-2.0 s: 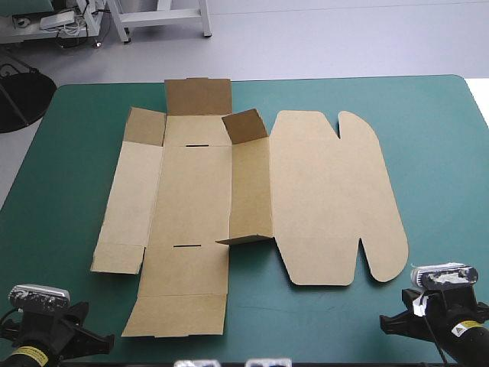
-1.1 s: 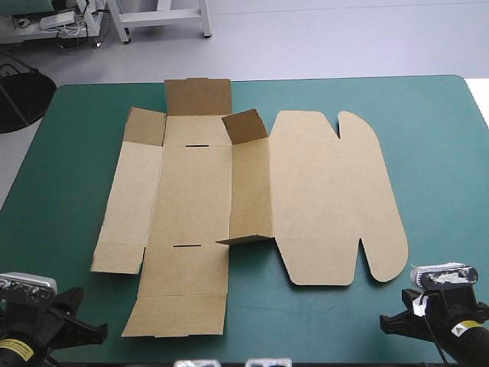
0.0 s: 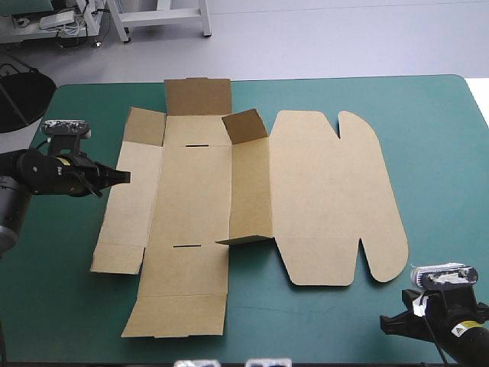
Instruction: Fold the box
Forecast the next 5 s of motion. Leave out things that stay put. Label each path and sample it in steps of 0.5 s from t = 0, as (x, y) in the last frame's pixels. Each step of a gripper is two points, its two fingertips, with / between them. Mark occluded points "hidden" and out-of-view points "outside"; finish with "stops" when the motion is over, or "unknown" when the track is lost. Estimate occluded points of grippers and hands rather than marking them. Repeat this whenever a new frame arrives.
brown cardboard box: (246, 203) (246, 203) (246, 203) (246, 203) (246, 203) (246, 203) (247, 203) (247, 203) (254, 203) (256, 205) (256, 201)
left gripper: (97, 180)/(101, 183) (71, 186)/(71, 191) (78, 192)/(79, 198) (91, 197)/(90, 204) (107, 201)/(104, 211) (124, 205)/(117, 217) (139, 207)/(128, 218) (147, 209)/(139, 215) (151, 214)/(147, 217) (151, 205)/(148, 209) (150, 162)/(147, 162)

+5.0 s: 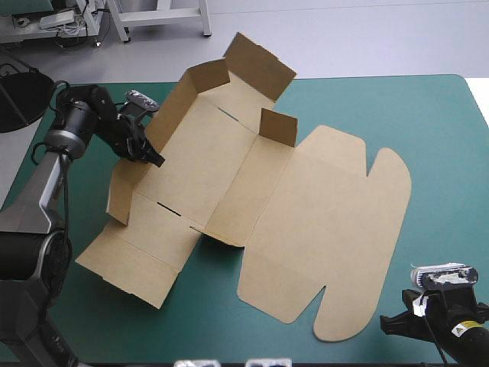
brown cardboard box: (256, 200) (272, 217) (286, 225) (301, 233) (316, 241) (317, 244) (317, 245) (316, 246) (310, 248) stops
left gripper: (150, 159)/(147, 159) (184, 136)/(181, 133) (212, 142)/(211, 139) (241, 150)/(240, 146) (269, 157)/(269, 152) (270, 164)/(270, 159) stops
right gripper: (403, 291)/(409, 291) (403, 291)/(409, 291) (404, 290)/(410, 289) (405, 288)/(411, 287) (407, 284)/(412, 284) (431, 192)/(436, 191) (421, 121)/(425, 121) (407, 141)/(411, 143) (398, 157)/(402, 159) (391, 179)/(396, 180) (390, 192)/(394, 192)

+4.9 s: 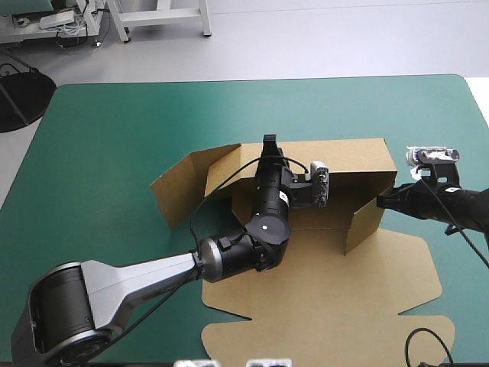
brown cardboard box: (306, 247) (306, 247) (306, 246) (307, 245) (311, 245) (313, 245) stops
left gripper: (271, 165)/(271, 161) (271, 165)/(271, 161) (273, 165)/(273, 160) (275, 164)/(275, 160) (276, 164)/(276, 160) (277, 165)/(277, 159) (277, 175)/(277, 156) (287, 194)/(287, 162) (305, 213)/(306, 182) (322, 232)/(325, 202) (314, 184)/(312, 170)
right gripper: (390, 191)/(394, 191) (390, 194)/(395, 193) (387, 200)/(395, 198) (381, 199)/(397, 192) (380, 189)/(391, 186) (379, 183)/(386, 182) (379, 183)/(385, 181) (380, 182)/(386, 180) stops

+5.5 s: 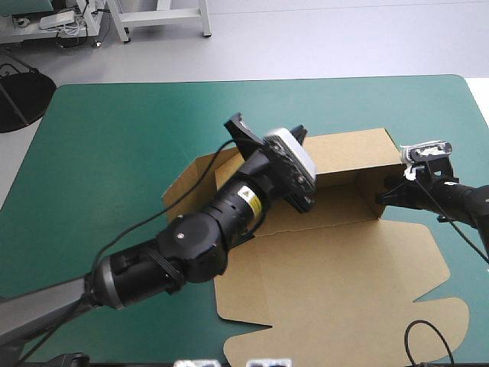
brown cardboard box: (316, 245) (315, 245) (298, 240) (280, 246) (262, 251) (256, 254) (265, 254) (269, 255) (269, 255) (269, 255) (274, 256)
left gripper: (303, 130)/(294, 132) (199, 106)/(192, 104) (133, 112)/(127, 110) (106, 122)/(102, 120) (80, 133)/(76, 130) (67, 139)/(63, 137) (70, 141)/(66, 139) (71, 145)/(67, 142) (76, 160)/(72, 158) (78, 169)/(74, 167) (77, 168)/(73, 166)
right gripper: (384, 181)/(390, 180) (384, 181)/(390, 179) (370, 165)/(375, 164) (356, 178)/(361, 178) (341, 192)/(347, 192) (329, 191)/(335, 191) (327, 168)/(334, 167) (341, 136)/(348, 136) (334, 147)/(340, 147) (325, 175)/(331, 174) (324, 186)/(330, 184)

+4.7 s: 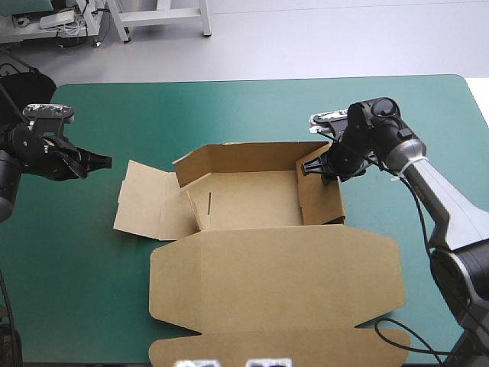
brown cardboard box: (269, 255) (277, 256) (285, 227) (280, 205) (268, 200) (255, 195) (254, 200) (257, 205) (259, 205) (256, 206) (239, 213)
left gripper: (78, 171)/(74, 168) (76, 167)/(72, 164) (64, 152)/(61, 153) (77, 136)/(76, 140) (112, 124)/(111, 128) (146, 112)/(146, 117) (171, 115)/(171, 121) (180, 123)/(180, 129) (181, 129)/(181, 136) (182, 133)/(182, 140) (177, 141)/(177, 147)
right gripper: (324, 183)/(329, 182) (323, 187)/(331, 185) (347, 159)/(353, 158) (353, 136)/(358, 135) (339, 129)/(345, 128) (326, 121)/(331, 120) (311, 122)/(317, 122) (307, 124)/(313, 124) (310, 124)/(316, 124) (304, 126)/(309, 126) (283, 130)/(288, 130)

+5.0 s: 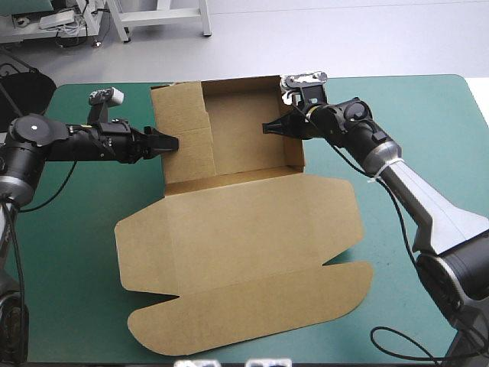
brown cardboard box: (240, 213) (226, 207) (234, 226) (243, 244) (250, 259) (249, 260) (252, 263) (258, 262) stops
left gripper: (178, 141)/(178, 147) (164, 141)/(163, 147) (173, 161)/(170, 166) (182, 182)/(178, 185) (189, 198)/(185, 199) (193, 197)/(188, 198) (209, 207)/(204, 208) (221, 187)/(216, 188) (205, 152)/(199, 152) (164, 124)/(159, 125) (133, 155)/(127, 154)
right gripper: (283, 131)/(289, 131) (274, 127)/(280, 127) (286, 149)/(291, 149) (298, 171)/(303, 171) (307, 190)/(313, 190) (308, 196)/(314, 196) (300, 207)/(307, 207) (298, 185)/(306, 185) (293, 151)/(301, 151) (301, 139)/(310, 139) (302, 152)/(311, 151)

